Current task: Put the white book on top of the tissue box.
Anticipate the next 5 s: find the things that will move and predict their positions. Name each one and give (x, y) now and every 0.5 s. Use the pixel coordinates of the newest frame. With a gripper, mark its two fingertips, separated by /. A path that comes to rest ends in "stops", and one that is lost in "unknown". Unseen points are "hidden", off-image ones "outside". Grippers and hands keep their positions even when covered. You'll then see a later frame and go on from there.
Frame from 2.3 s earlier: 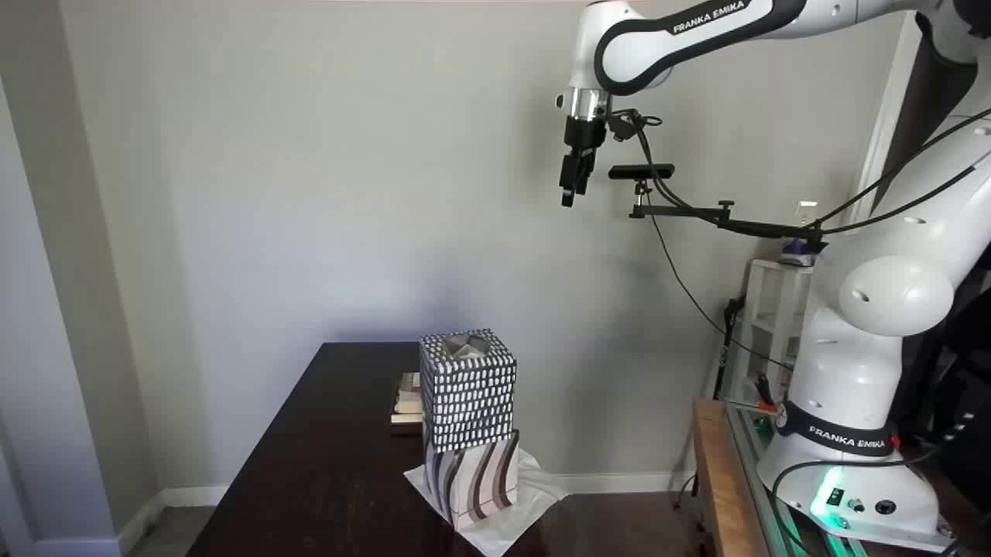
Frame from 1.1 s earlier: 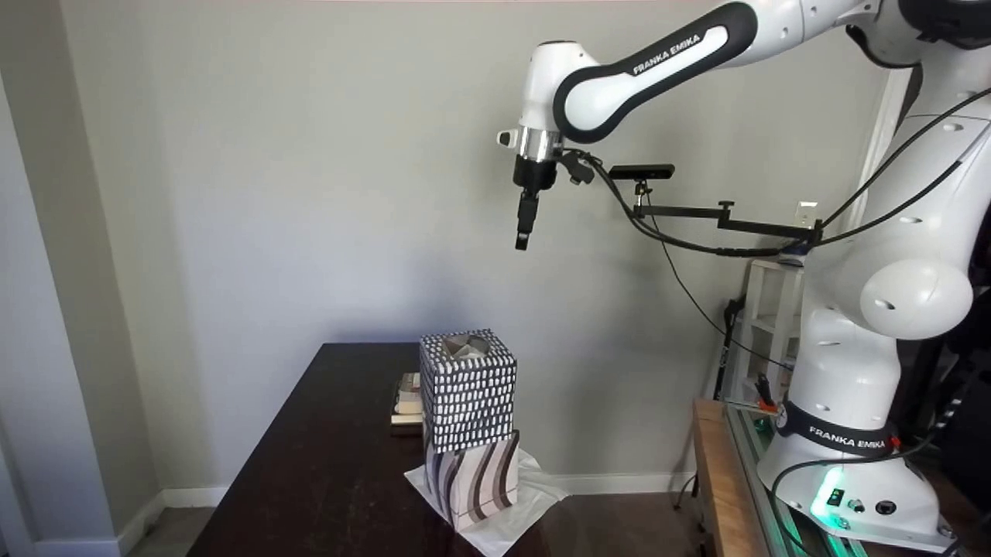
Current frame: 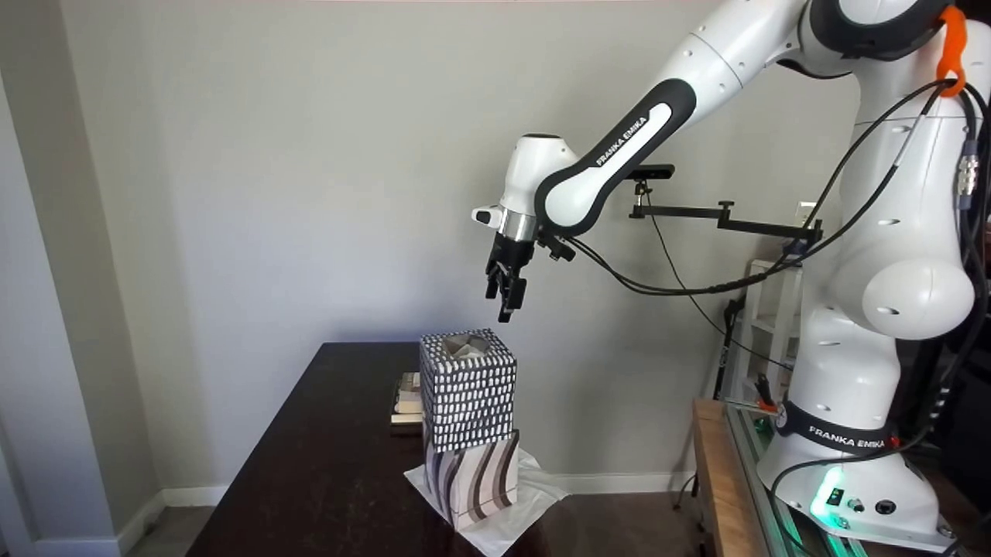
gripper: (491, 298)/(502, 320) (479, 328)/(494, 353) (477, 353)/(494, 380) (484, 366)/(503, 393) (486, 368)/(502, 395) (483, 370)/(498, 399) (482, 365)/(496, 394) (480, 358)/(493, 387) (481, 363)/(491, 393) (481, 381)/(486, 396) (483, 388)/(483, 389)

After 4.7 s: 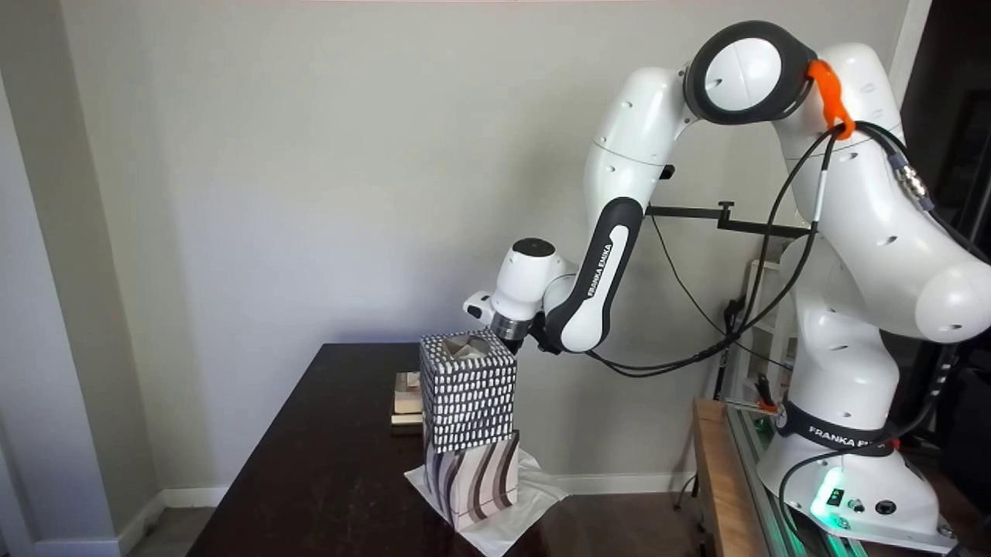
white paperback book: (441, 393) (440, 393) (438, 388) (437, 381) (435, 373) (432, 358) (428, 338) (425, 317) (422, 295) (416, 274) (410, 253)
gripper: (482, 385)/(484, 393) (483, 387)/(483, 389) (475, 361)/(476, 363) (472, 331)/(472, 333) (467, 319)/(468, 321) (461, 300)/(461, 302) (455, 276)/(455, 277) (456, 258)/(455, 259) (453, 225)/(452, 227) (450, 193)/(450, 195) (440, 156)/(440, 158)

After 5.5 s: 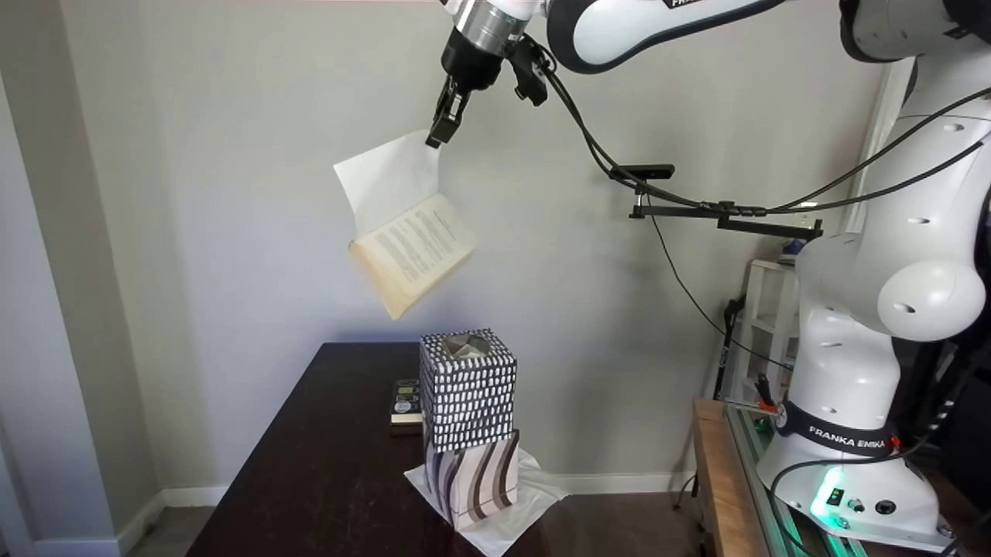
white paperback book: (404, 234) (394, 241) (409, 243) (419, 247) (424, 264) (434, 278) (433, 280) (436, 278) (441, 270) (447, 263) (457, 267)
gripper: (432, 143)/(431, 145) (428, 147)/(429, 149) (439, 140)/(439, 141) (448, 135)/(449, 137) (459, 149)/(461, 151) (472, 162)/(473, 163) (476, 165)/(478, 166) (477, 164)/(479, 165) (478, 152)/(480, 153) (484, 140)/(486, 141) (493, 147)/(495, 148)

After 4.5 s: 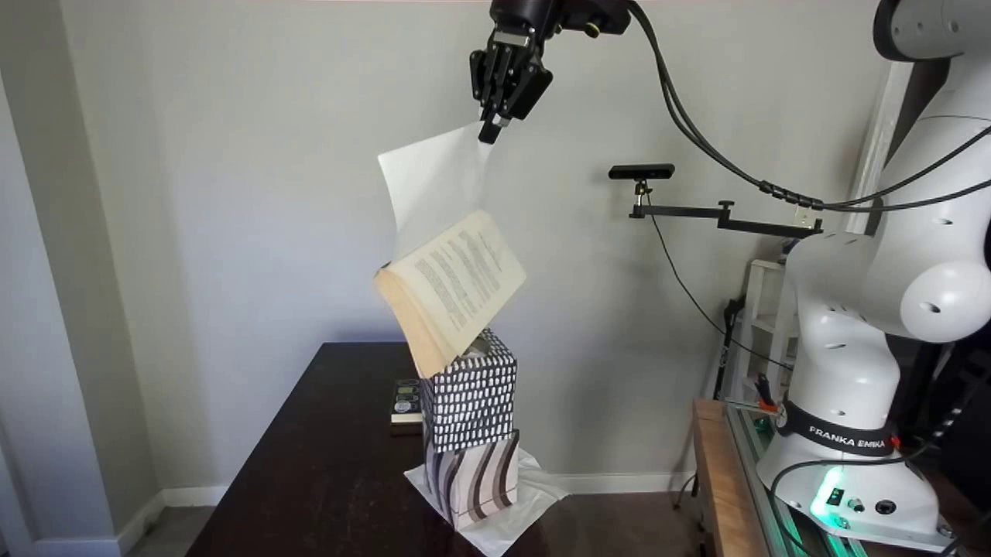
white paperback book: (446, 263) (457, 267) (468, 272) (476, 280) (467, 285) (466, 294) (468, 307) (469, 321) (469, 325) (469, 329) (469, 336)
gripper: (483, 141)/(486, 142) (492, 146)/(494, 147) (501, 154)/(503, 155) (503, 162)/(506, 162) (501, 173)/(504, 174) (500, 180)/(502, 180) (496, 197)/(498, 198) (493, 220)/(495, 220) (485, 226)/(487, 227) (479, 238)/(481, 238) (475, 251)/(477, 251)

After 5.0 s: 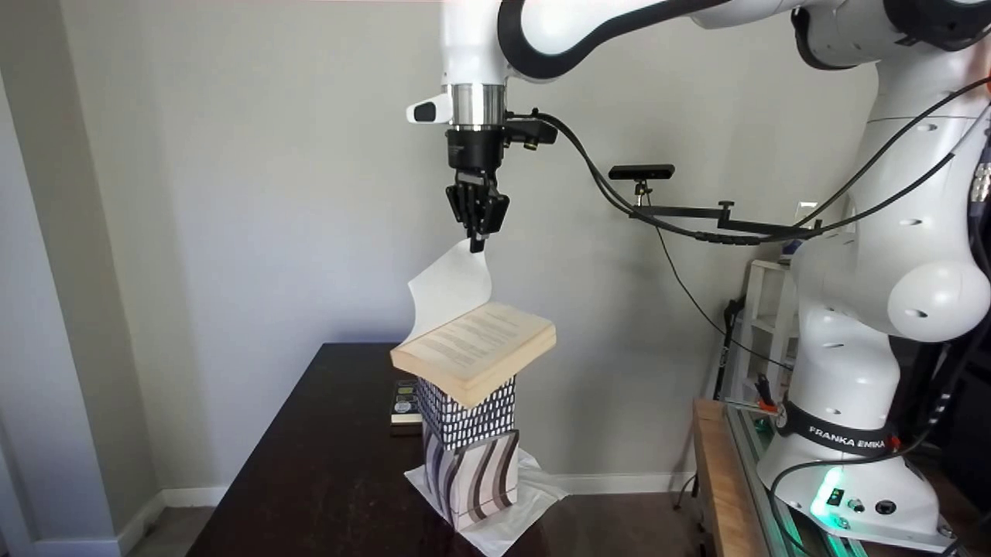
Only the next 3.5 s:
gripper: (475, 251)/(477, 251) (477, 257)/(479, 258) (469, 254)/(487, 262) (462, 247)/(494, 261) (463, 249)/(497, 261) (468, 249)/(506, 255) (471, 248)/(511, 251) (448, 248)/(483, 260)

